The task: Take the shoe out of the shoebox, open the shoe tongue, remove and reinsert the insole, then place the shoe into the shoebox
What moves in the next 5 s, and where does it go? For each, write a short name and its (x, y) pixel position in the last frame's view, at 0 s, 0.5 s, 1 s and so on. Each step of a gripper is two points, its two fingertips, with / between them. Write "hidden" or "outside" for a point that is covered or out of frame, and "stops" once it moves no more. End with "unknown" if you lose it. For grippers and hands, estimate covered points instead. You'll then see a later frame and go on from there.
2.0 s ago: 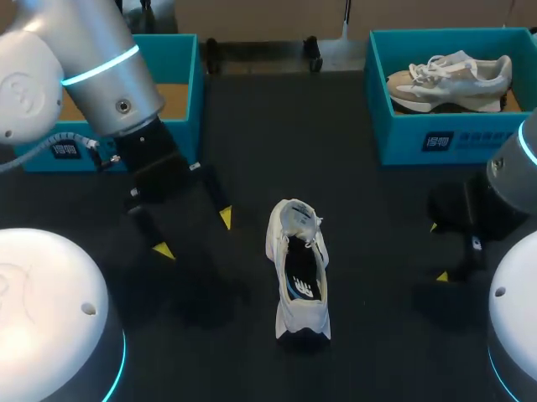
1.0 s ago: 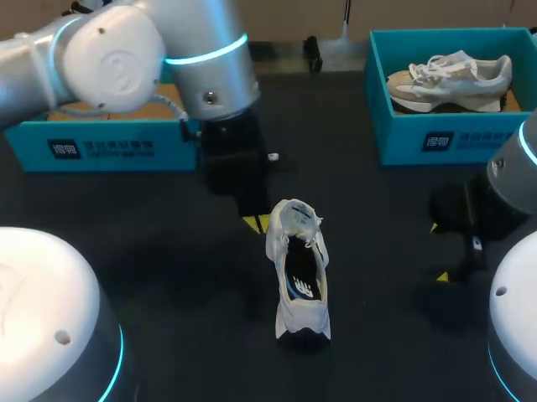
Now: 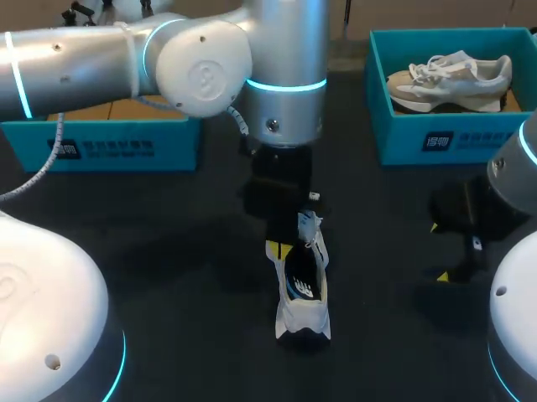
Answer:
robot's left gripper: (282, 257)/(281, 256) (286, 267)/(285, 266) (282, 284)/(281, 284) (287, 290)/(286, 290) (291, 286)/(290, 285) (291, 291)/(290, 291) (292, 298)/(292, 297) (293, 310)/(292, 310) (302, 304)/(301, 304) stops

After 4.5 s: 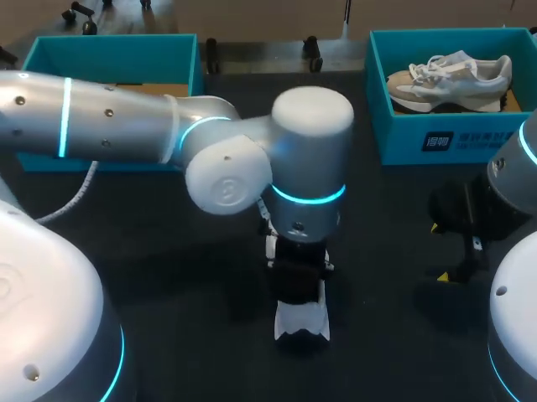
robot's left gripper: (297, 310)/(296, 310) (299, 307)/(298, 307) (297, 315)/(297, 315) (302, 314)/(302, 314) (291, 300)/(290, 300) (302, 301)/(301, 301) (299, 290)/(298, 290) (298, 281)/(297, 281) (300, 277)/(299, 277) (305, 276)/(287, 276) (319, 272)/(272, 275)

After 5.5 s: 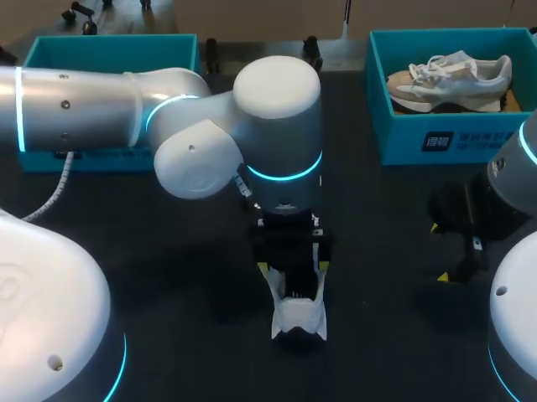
robot's left gripper: (317, 264)/(270, 266) (318, 262)/(271, 264) (315, 253)/(268, 256) (313, 241)/(266, 245) (308, 214)/(262, 221) (297, 184)/(268, 189) (303, 198)/(285, 200) (305, 226)/(288, 227) (305, 239)/(290, 240) (302, 254)/(293, 254) (311, 251)/(294, 253)

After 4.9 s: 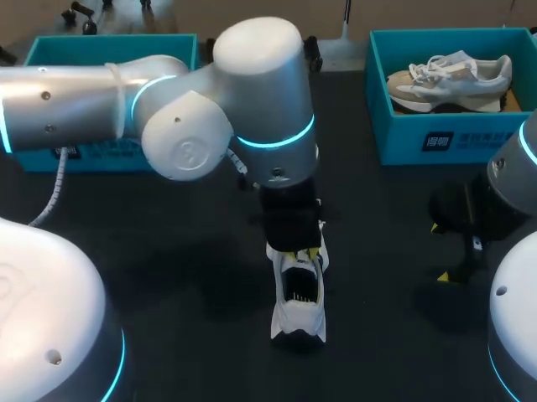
robot's left gripper: (310, 253)/(297, 254) (320, 249)/(274, 267) (323, 257)/(278, 283) (312, 252)/(283, 294) (296, 258)/(290, 309) (299, 272)/(300, 324) (295, 287)/(299, 337) (297, 296)/(300, 344) (295, 311)/(297, 358) (300, 319)/(302, 353) (300, 330)/(302, 343)

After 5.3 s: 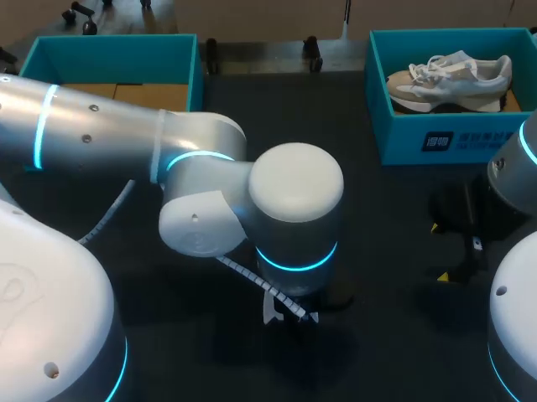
white sneaker with black logo: (291, 256) (271, 210) (252, 169) (243, 148) (240, 123) (206, 66) (187, 47) (162, 26) (139, 9) (108, 2) (88, 1)
robot's left gripper: (294, 318)/(295, 329) (271, 271)/(271, 282) (250, 230)/(250, 239) (234, 204)/(233, 213) (235, 185)/(235, 194) (194, 111)/(194, 119) (169, 88)/(169, 96) (150, 67)/(150, 75) (114, 35)/(113, 42) (78, 27)/(76, 33) (51, 20)/(49, 26)

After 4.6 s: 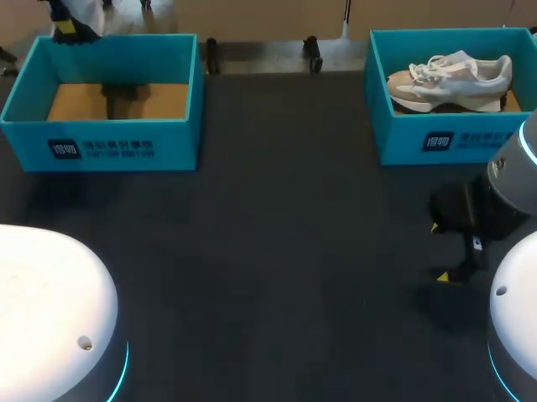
white sneaker with black logo: (101, 1) (85, 1) (89, 4) (93, 10) (95, 16) (95, 25) (95, 34) (94, 39) (88, 45) (86, 53) (90, 60)
robot's left gripper: (68, 24)/(67, 30) (51, 21)/(49, 27) (44, 30)/(38, 35) (45, 32)/(38, 37) (36, 31)/(27, 34) (30, 33)/(20, 35) (33, 39)/(23, 39) (23, 40)/(14, 40) (22, 51)/(13, 51) (25, 61)/(17, 61) (27, 65)/(19, 65)

